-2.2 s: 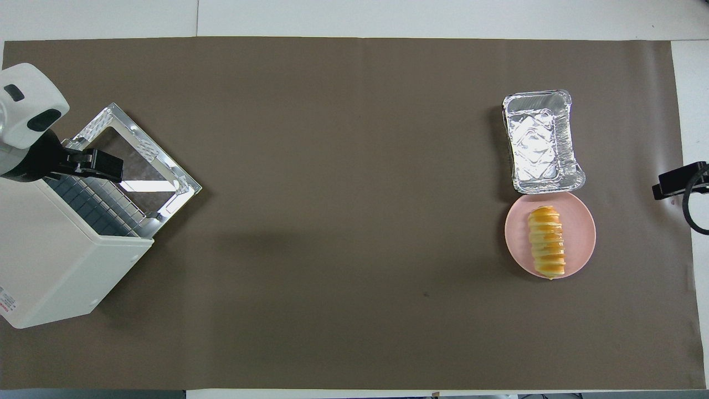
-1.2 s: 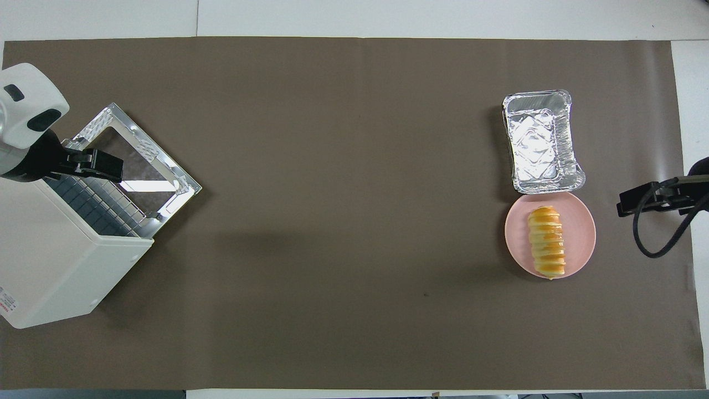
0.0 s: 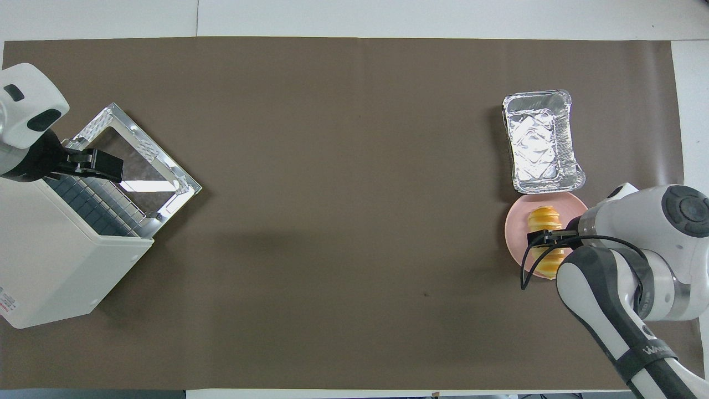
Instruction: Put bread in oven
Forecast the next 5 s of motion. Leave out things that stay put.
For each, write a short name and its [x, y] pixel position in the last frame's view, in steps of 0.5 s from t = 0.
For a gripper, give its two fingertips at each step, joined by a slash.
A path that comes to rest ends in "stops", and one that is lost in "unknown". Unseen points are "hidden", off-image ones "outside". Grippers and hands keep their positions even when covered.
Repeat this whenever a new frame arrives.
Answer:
yellow ridged bread loaf: [546, 242] [546, 242] [549, 237] [561, 212] [571, 170] [559, 146] [543, 147] [537, 151] [537, 151] [539, 151] [545, 149]
robot's right gripper: [575, 241]/[534, 241] [562, 247]/[530, 246] [553, 244]/[539, 244] [568, 224]/[552, 223] [581, 174]/[564, 174] [562, 147]/[547, 148] [555, 153]/[534, 154] [570, 146]/[530, 148] [599, 140]/[559, 141] [587, 148]/[559, 148] [569, 151]/[568, 151]

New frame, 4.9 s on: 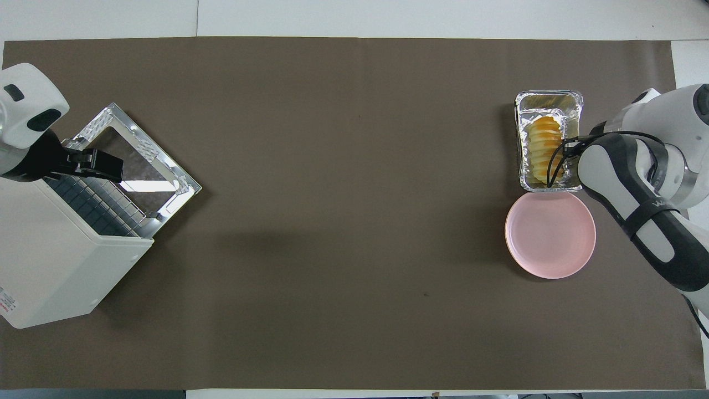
yellow ridged bread loaf: [545, 150] [543, 147] [493, 117] [401, 135] [365, 151] [345, 153] [345, 157] [345, 157] [345, 157] [345, 157] hidden
aluminium foil tray: [549, 141] [546, 139] [496, 108] [399, 126] [362, 141] [341, 146] stops
robot's left gripper: [112, 177]/[53, 175] [112, 177]/[53, 175] [112, 177]/[53, 175] [112, 177]/[53, 175] [112, 177]/[53, 175] [112, 177]/[53, 175] [113, 181]/[55, 180] [127, 172]/[70, 176] [242, 129]/[190, 134] [369, 141]/[325, 143] [384, 143]/[342, 144]
robot's right gripper: [571, 151]/[567, 151] [552, 137]/[551, 137] [496, 116]/[496, 116] [408, 148]/[407, 148] [378, 152]/[378, 152] [372, 154]/[371, 154] [385, 157]/[359, 158] [439, 138]/[396, 137] [588, 136]/[534, 137] [670, 160]/[609, 159] [659, 173]/[601, 172]

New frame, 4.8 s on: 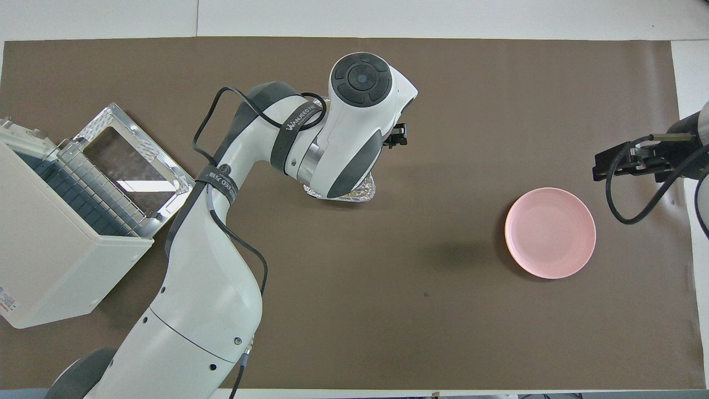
yellow ridged bread loaf: hidden hidden [345, 157] [345, 157] [345, 157] [346, 158] [322, 152] [265, 142] [210, 144] [167, 152] [141, 156]
aluminium foil tray: [342, 150] [342, 150] [342, 150] [342, 150] [342, 150] [347, 151] [320, 146] [260, 139] [202, 140] [156, 147] [129, 151]
robot's left gripper: [386, 144]/[344, 145] [384, 143]/[344, 145] [396, 154]/[356, 155] [397, 159]/[358, 160] [392, 161]/[361, 163] [373, 164]/[372, 164] [352, 156]/[351, 157] [291, 136]/[290, 137] [222, 126]/[221, 126] [184, 136]/[183, 136] [157, 137]/[156, 138]
robot's right gripper: [657, 174]/[599, 173] [684, 172]/[626, 167] [683, 173]/[625, 168] [685, 170]/[627, 164] [686, 169]/[628, 163] [689, 169]/[631, 163] [688, 168]/[630, 167] [685, 171]/[628, 173] [684, 173]/[628, 175] stops

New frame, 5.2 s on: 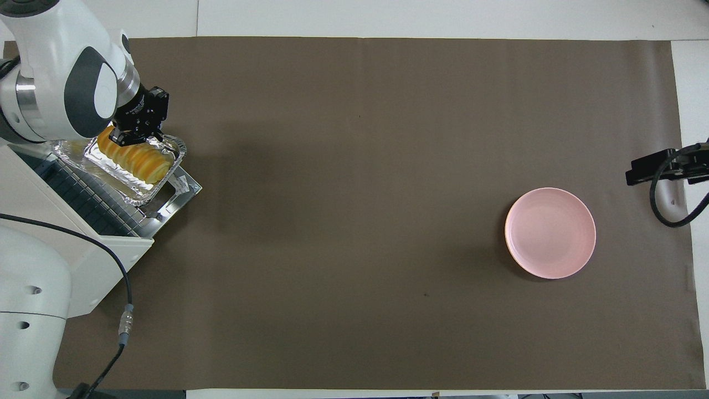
yellow ridged bread loaf: [134, 156] [114, 163] [103, 166] [93, 171] [86, 179] [80, 186] [78, 192] stops
aluminium foil tray: [122, 152] [101, 158] [90, 162] [81, 166] [75, 173] [70, 179] stops
robot's left gripper: [148, 140]/[148, 140] [132, 146]/[131, 147] [122, 149]/[121, 150] [119, 159]/[118, 160] [107, 165]/[107, 166] [105, 174]/[104, 175] [103, 179]/[102, 180] [101, 181]/[100, 181] [114, 169]/[85, 190] [126, 159]/[84, 185] [139, 146]/[96, 171]

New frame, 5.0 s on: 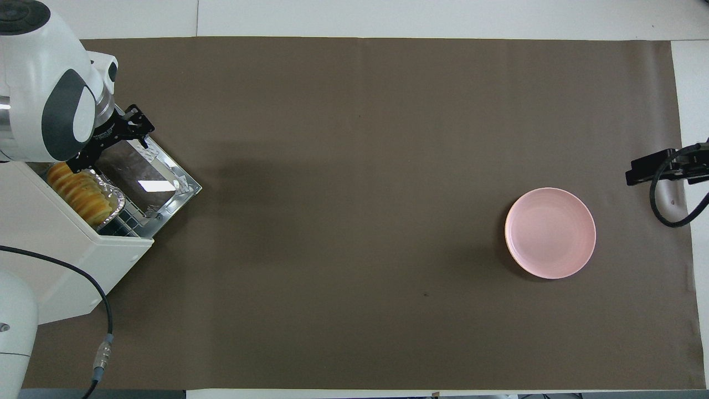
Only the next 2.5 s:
robot's left gripper: [137, 146]/[94, 171] [150, 145]/[103, 163] [124, 159]/[66, 169] [105, 198]/[44, 202] [100, 201]/[42, 203] [103, 197]/[45, 197]

